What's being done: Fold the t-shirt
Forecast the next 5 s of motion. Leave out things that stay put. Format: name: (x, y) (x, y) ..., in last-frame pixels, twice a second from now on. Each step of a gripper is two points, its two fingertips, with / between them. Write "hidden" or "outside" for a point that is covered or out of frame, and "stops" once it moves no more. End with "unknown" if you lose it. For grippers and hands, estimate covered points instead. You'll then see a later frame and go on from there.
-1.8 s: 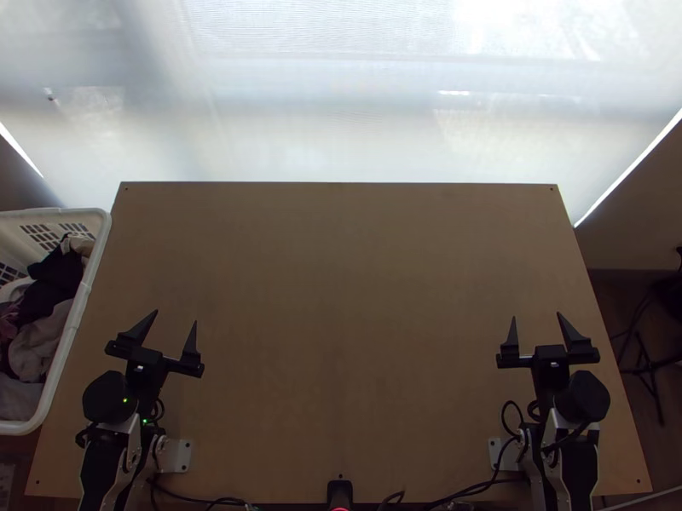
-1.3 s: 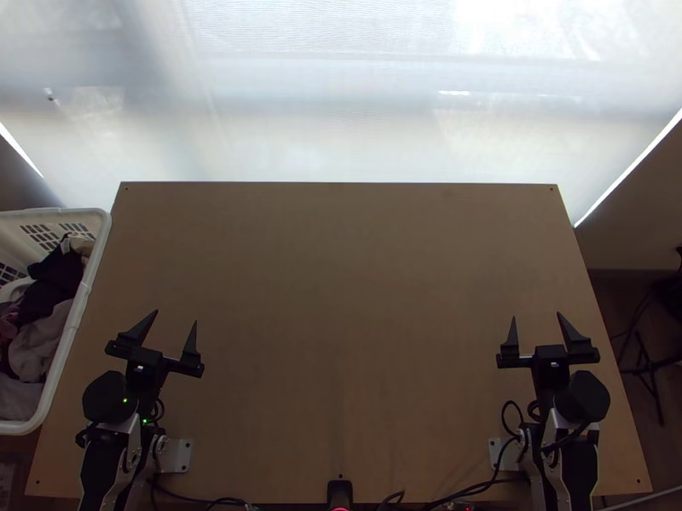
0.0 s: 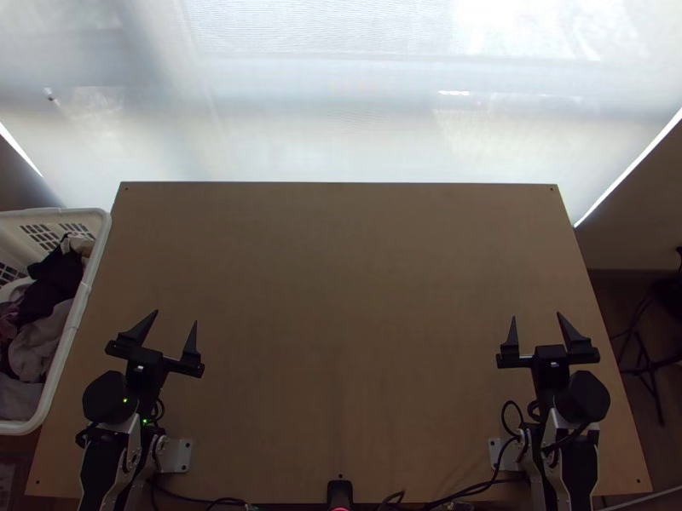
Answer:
robot's left gripper: (164, 313)/(203, 326) (166, 314)/(205, 327) (167, 314)/(206, 327) (178, 315)/(215, 331) (168, 304)/(208, 318) (107, 277)/(150, 277) (41, 281)/(83, 279) (8, 306)/(47, 307) (3, 314)/(41, 316) (15, 307)/(51, 308) (29, 301)/(50, 302)
robot's right gripper: (509, 317)/(556, 312) (509, 317)/(556, 312) (508, 317)/(554, 311) (507, 318)/(553, 312) (524, 305)/(574, 305) (529, 264)/(581, 262) (513, 230)/(566, 224) (464, 245)/(511, 229) (444, 258)/(488, 241) stops

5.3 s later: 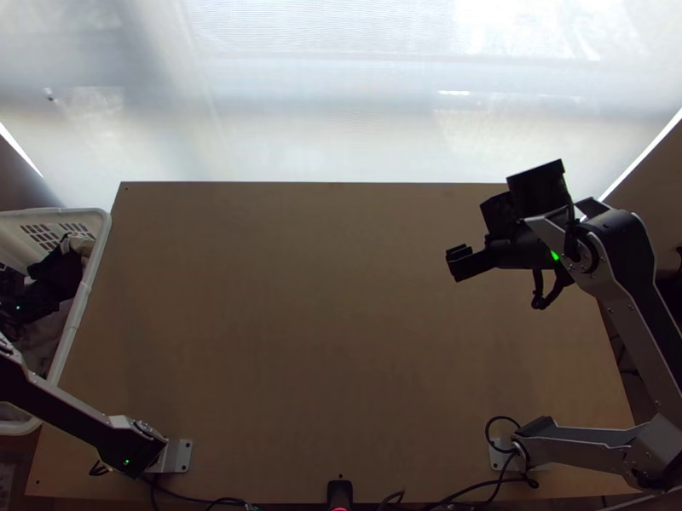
black t-shirt: (51, 283) (51, 283) (51, 283) (51, 283) (51, 283) (51, 284) (53, 288) (97, 283) (204, 291) (270, 319) (278, 328)
robot's left gripper: (36, 304)/(43, 304) (16, 265)/(23, 266) (5, 280)/(44, 287) (23, 299)/(54, 304) (32, 307)/(56, 312) (42, 307)/(42, 307) (55, 281)/(55, 281) (180, 261)/(180, 261) (340, 296)/(340, 296) (447, 351)/(451, 378) (389, 329)/(397, 376)
robot's right gripper: (441, 261)/(484, 244) (435, 264)/(476, 247) (433, 269)/(474, 252) (434, 271)/(474, 253) (434, 271)/(475, 253) (435, 272)/(475, 255) (434, 275)/(474, 257) (452, 289)/(492, 274) (486, 317)/(528, 310) (518, 329)/(560, 332) (492, 331)/(531, 329)

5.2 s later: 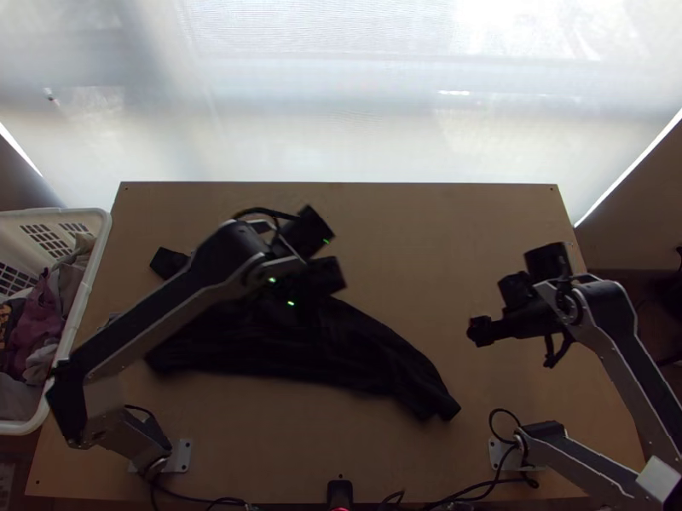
black t-shirt: (281, 331) (281, 331) (281, 331) (281, 331) (281, 331) (281, 331) (282, 330) (286, 328) (299, 324) (308, 317) (314, 312)
robot's left gripper: (326, 310)/(337, 349) (224, 303)/(245, 331) (179, 314)/(208, 336) (169, 335)/(198, 359) (170, 347)/(197, 372) (169, 357)/(193, 386) (169, 354)/(187, 379) (172, 359)/(173, 360) (152, 336)/(152, 336) (118, 289)/(118, 289) (141, 253)/(141, 253)
robot's right gripper: (464, 336)/(500, 326) (398, 337)/(427, 318) (347, 324)/(370, 306) (327, 319)/(346, 302) (328, 307)/(336, 300) (332, 303)/(333, 302) (333, 296)/(334, 296) (341, 290)/(341, 290) (378, 276)/(378, 276) (439, 263)/(440, 263) (457, 261)/(457, 261)

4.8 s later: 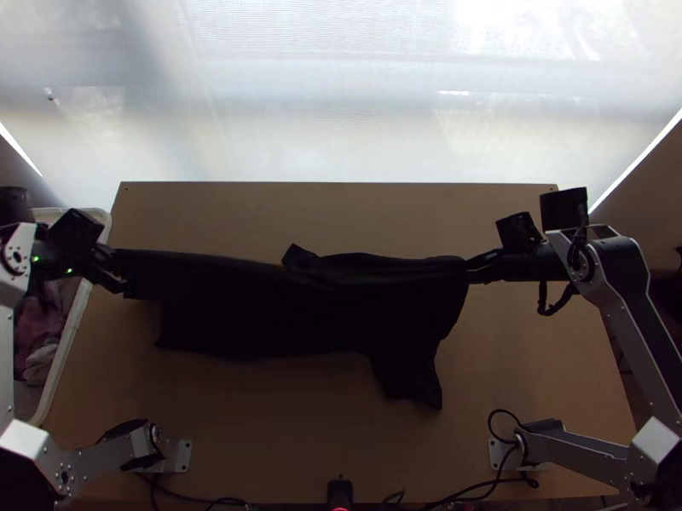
robot's left gripper: (120, 257)/(120, 257) (164, 261)/(167, 263) (142, 244)/(169, 264) (129, 263)/(154, 291) (166, 313)/(182, 345) (176, 331)/(187, 366) (185, 337)/(191, 373) (187, 328)/(193, 363) (187, 337)/(191, 353) (189, 347)/(189, 347) (163, 317)/(163, 317)
robot's right gripper: (457, 267)/(457, 267) (446, 258)/(447, 258) (425, 268)/(446, 267) (433, 296)/(462, 296) (427, 315)/(455, 313) (421, 312)/(448, 309) (419, 314)/(446, 311) (414, 316)/(439, 313) (417, 319)/(437, 316) (424, 319)/(427, 319) (439, 315)/(440, 315)

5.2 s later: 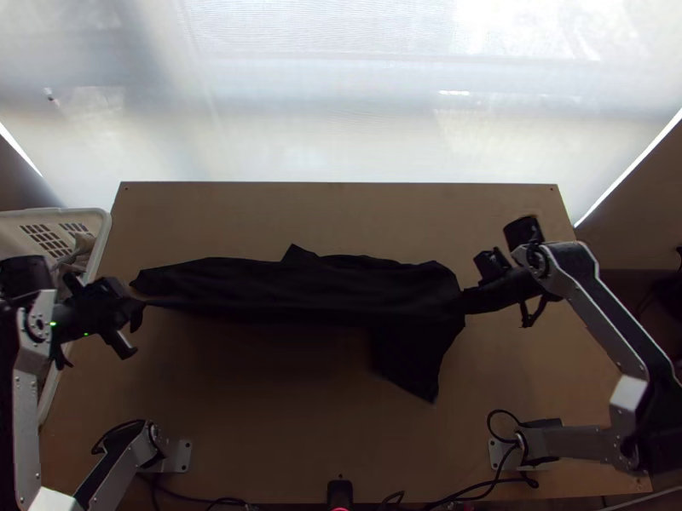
black t-shirt: (322, 303) (314, 289) (345, 317) (347, 332) (345, 313) (343, 295) (341, 276) (343, 285) stops
robot's left gripper: (142, 306)/(142, 306) (122, 276)/(122, 276) (106, 238)/(106, 238) (48, 217)/(48, 217) (126, 188)/(126, 188) (184, 162)/(184, 162) (224, 183)/(224, 183) (215, 233)/(215, 233) (216, 262)/(216, 262) (202, 261)/(224, 283) (176, 249)/(204, 272)
robot's right gripper: (450, 313)/(451, 313) (485, 282)/(486, 282) (538, 293)/(539, 292) (625, 266)/(627, 264) (535, 208)/(536, 207) (462, 167)/(462, 167) (434, 186)/(435, 186) (448, 225)/(449, 225) (440, 258)/(441, 257) (434, 274)/(452, 269) (446, 262)/(475, 257)

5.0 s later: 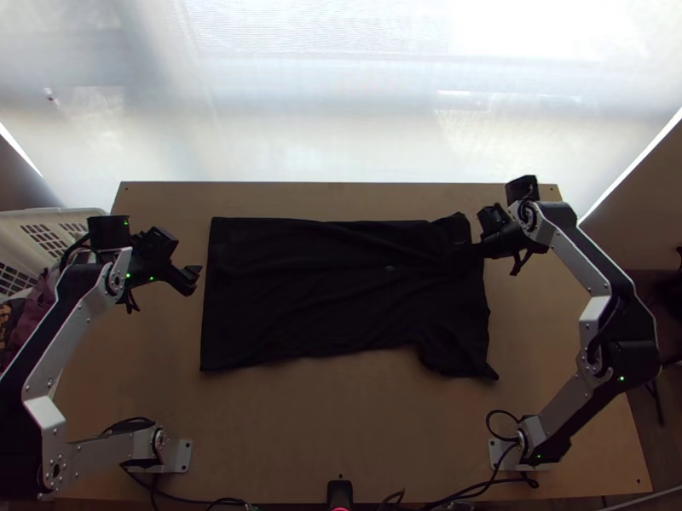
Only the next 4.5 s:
robot's left gripper: (176, 249)/(204, 272) (214, 293)/(230, 329) (230, 329)/(236, 367) (235, 344)/(237, 382) (232, 353)/(233, 380) (229, 369)/(229, 375) (219, 356)/(219, 357) (207, 360)/(208, 360) (200, 355)/(200, 355) (200, 299)/(200, 299)
robot's right gripper: (446, 262)/(475, 257) (446, 301)/(475, 286) (442, 361)/(465, 335) (436, 375)/(459, 347) (439, 367)/(458, 345) (446, 355)/(451, 349) (449, 349)/(449, 349) (454, 366)/(454, 366) (459, 359)/(459, 359) (460, 300)/(460, 300)

